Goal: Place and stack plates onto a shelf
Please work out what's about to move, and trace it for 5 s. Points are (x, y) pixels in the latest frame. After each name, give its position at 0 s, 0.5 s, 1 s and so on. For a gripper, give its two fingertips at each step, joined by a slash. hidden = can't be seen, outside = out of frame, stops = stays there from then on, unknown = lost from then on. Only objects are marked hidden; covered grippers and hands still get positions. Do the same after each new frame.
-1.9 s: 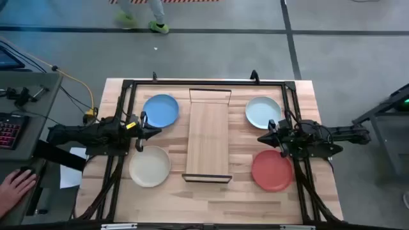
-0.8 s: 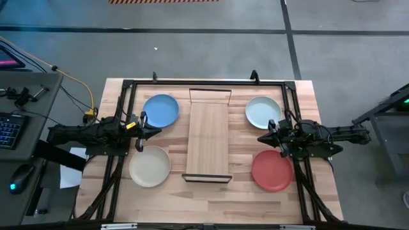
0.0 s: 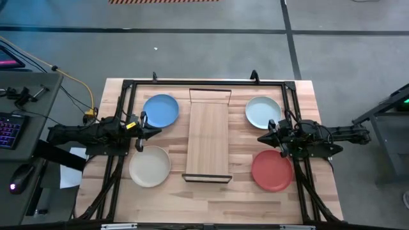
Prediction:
light blue plate: (263, 112) (263, 112) (263, 112) (263, 112) (263, 112) (263, 112) (260, 108) (245, 117) (223, 120) (211, 119) (208, 119)
robot's right gripper: (258, 140)/(258, 140) (258, 140)/(258, 140) (270, 106)/(270, 106) (266, 102)/(269, 104) (270, 122)/(276, 126) (269, 125)/(274, 129) (272, 118)/(272, 118) (267, 116)/(267, 116) (237, 120)/(237, 120) (226, 122)/(226, 122) (224, 122)/(224, 122)

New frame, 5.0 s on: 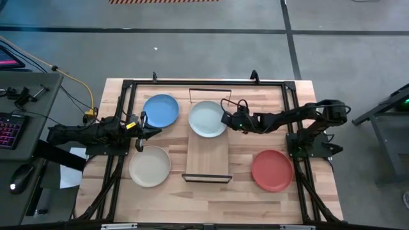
blue plate: (160, 111) (160, 111) (160, 111) (160, 111) (160, 111) (160, 111) (160, 110) (161, 110) (162, 102) (190, 124) (204, 144)
robot's left gripper: (162, 131)/(162, 131) (162, 131)/(162, 131) (162, 131)/(162, 131) (162, 129)/(162, 129) (138, 100)/(138, 100) (158, 113)/(161, 116) (161, 125)/(164, 130) (160, 125)/(162, 130) (161, 118)/(161, 118) (180, 137)/(180, 137) (190, 158)/(190, 158)
robot's right gripper: (224, 122)/(224, 122) (225, 119)/(228, 121) (251, 133)/(255, 132) (243, 121)/(244, 118) (242, 115)/(243, 111) (242, 113)/(244, 110) (242, 113)/(244, 110) (243, 115)/(245, 111) stops

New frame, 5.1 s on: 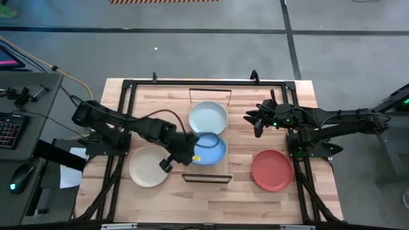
red plate: (272, 171) (272, 171) (272, 171) (272, 171) (272, 171) (272, 171) (272, 171) (272, 171) (272, 171) (266, 172) (258, 172)
robot's left gripper: (188, 161)/(188, 161) (186, 162)/(186, 162) (187, 166)/(186, 166) (192, 167)/(189, 169) (185, 139)/(184, 145) (177, 119)/(178, 124) (177, 120)/(178, 125) (177, 119)/(178, 124) (177, 117)/(178, 122) (176, 116)/(178, 121) (175, 115)/(177, 120)
robot's right gripper: (244, 117)/(246, 114) (244, 117)/(246, 114) (245, 116)/(247, 113) (245, 115)/(247, 112) (245, 116)/(247, 113) (244, 122)/(245, 119) (260, 146)/(261, 143) (269, 153)/(270, 149) (271, 154)/(272, 151) (272, 155)/(272, 155) (264, 152)/(264, 152)

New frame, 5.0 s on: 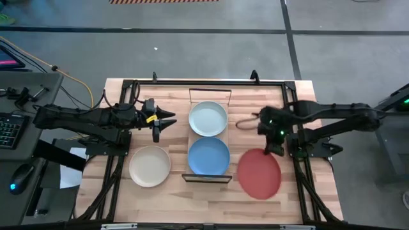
red plate: (259, 174) (241, 153) (222, 132) (208, 116) stops
robot's left gripper: (175, 115)/(177, 120) (175, 113)/(176, 118) (175, 113)/(176, 118) (175, 113)/(176, 118) (175, 113)/(176, 118) (175, 113)/(176, 118) (175, 113)/(177, 118) (168, 119)/(170, 123) (158, 139)/(159, 144) (161, 144)/(160, 150) (162, 149)/(160, 153)
robot's right gripper: (265, 154)/(265, 154) (238, 118)/(238, 118) (227, 120)/(227, 120) (225, 121)/(225, 121) (224, 120)/(228, 121) (227, 114)/(231, 114) (240, 108)/(242, 105) (242, 108)/(244, 105) (242, 110)/(244, 106) (240, 114)/(242, 110) (240, 114)/(243, 110)

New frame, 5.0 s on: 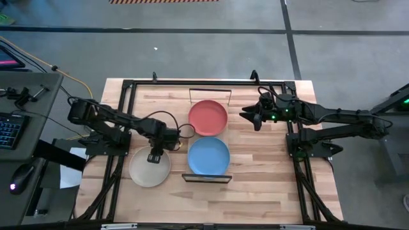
cream plate: (150, 166) (155, 153) (172, 139) (202, 148) (209, 157) stops
robot's left gripper: (162, 149)/(160, 153) (157, 148)/(157, 148) (162, 116)/(162, 116) (189, 133)/(189, 133) (193, 146)/(194, 147) (193, 142)/(195, 143) (186, 104)/(189, 108) (179, 109)/(178, 114) (180, 110)/(180, 115) (173, 115)/(173, 115) (165, 119)/(165, 119)

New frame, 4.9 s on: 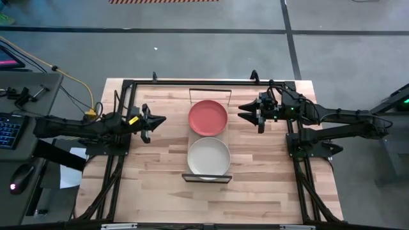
robot's left gripper: (166, 118)/(166, 118) (162, 122)/(162, 122) (162, 129)/(162, 129) stops
robot's right gripper: (238, 114)/(239, 108) (239, 115)/(239, 110) (241, 121)/(241, 115) (251, 127)/(251, 127) (252, 133)/(252, 133) (254, 134)/(254, 134) (254, 134)/(254, 134) (258, 132)/(258, 132) stops

